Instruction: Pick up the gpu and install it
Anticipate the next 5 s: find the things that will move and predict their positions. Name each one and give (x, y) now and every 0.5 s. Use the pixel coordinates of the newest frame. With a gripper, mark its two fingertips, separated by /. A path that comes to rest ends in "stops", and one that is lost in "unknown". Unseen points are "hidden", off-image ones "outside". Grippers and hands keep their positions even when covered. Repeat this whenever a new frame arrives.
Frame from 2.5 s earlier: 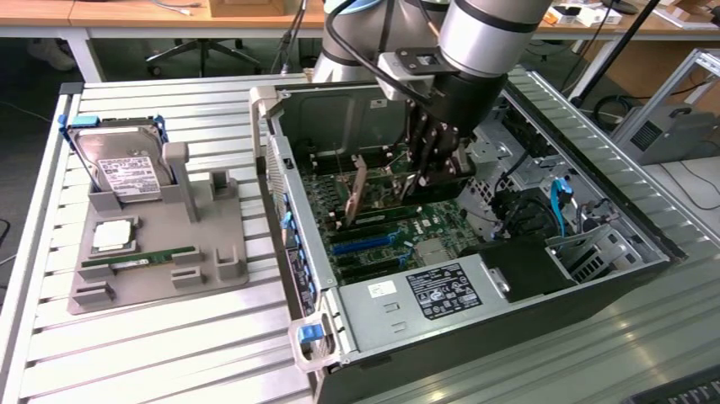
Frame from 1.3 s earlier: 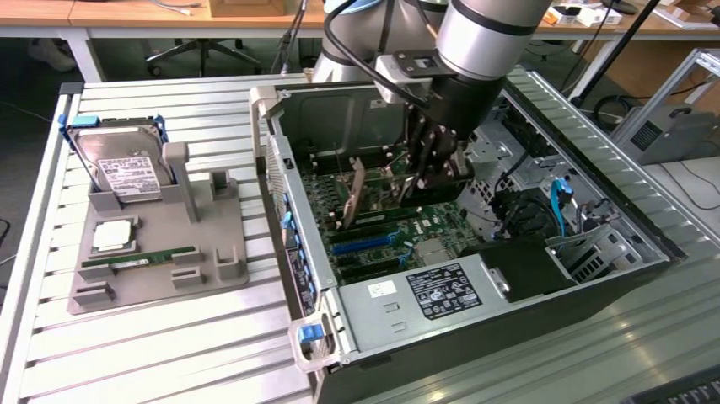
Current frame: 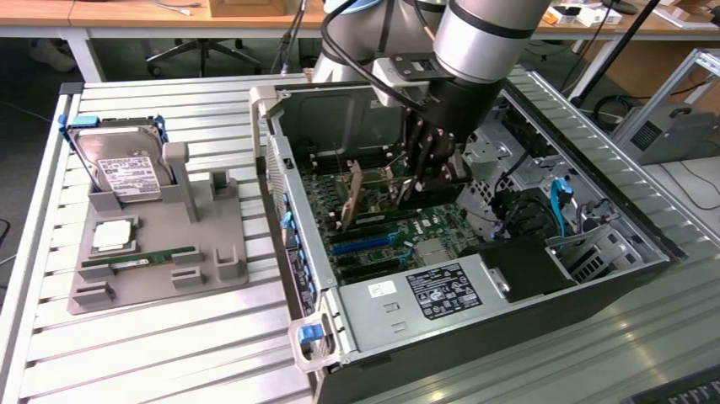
graphics card with metal bracket: (402, 194) (401, 195) (399, 196) (398, 196) (397, 197) (397, 198) (396, 199) (395, 200) (394, 201) stops

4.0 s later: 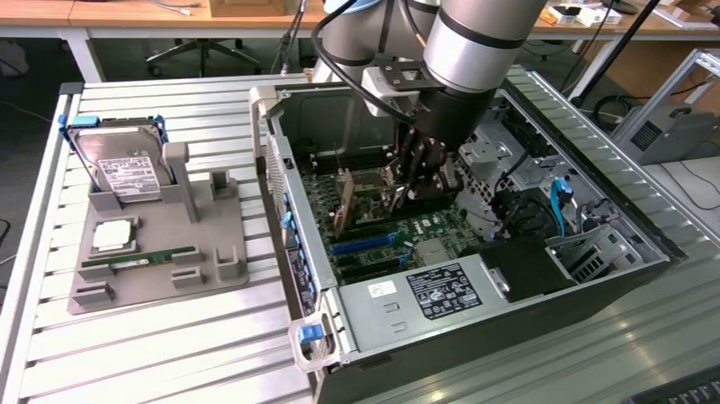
graphics card with metal bracket: (394, 201) (392, 202) (390, 204) (386, 208) (382, 211) (378, 214) (374, 218) (371, 219) (367, 222) stops
gripper: (401, 192)/(406, 202) (400, 193)/(405, 203) (398, 193)/(403, 204) (395, 197)/(400, 208) (391, 202)/(395, 212) (386, 201)/(391, 211) (379, 206)/(383, 216) (375, 208)/(379, 218) (371, 211)/(375, 221) (368, 213)/(372, 223) (367, 216)/(371, 226)

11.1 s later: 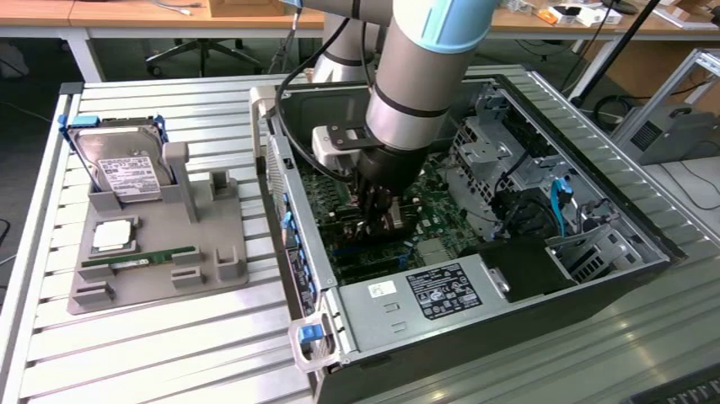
gripper: (362, 226)/(366, 236) (362, 227)/(366, 237) (361, 225)/(367, 239) (361, 219)/(369, 240) (363, 205)/(371, 226) (369, 209)/(371, 215) (383, 210)/(383, 210) (395, 209)/(396, 209) (395, 209)/(396, 209) (395, 209)/(395, 209) (377, 212)/(377, 212)

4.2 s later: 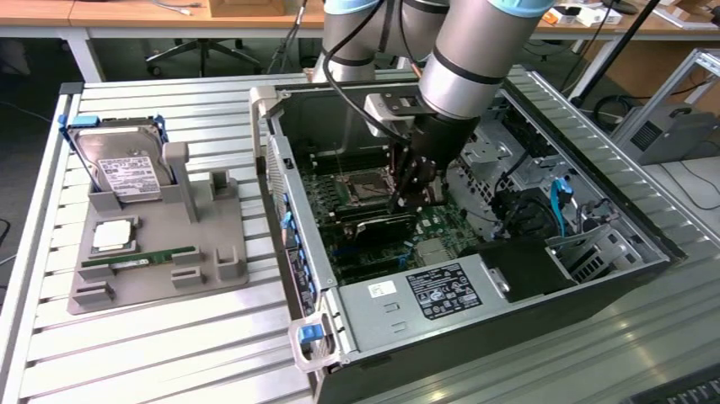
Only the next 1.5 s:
gripper: (395, 208)/(396, 209) (387, 210)/(388, 210) (370, 214)/(370, 214) (352, 219)/(352, 219)

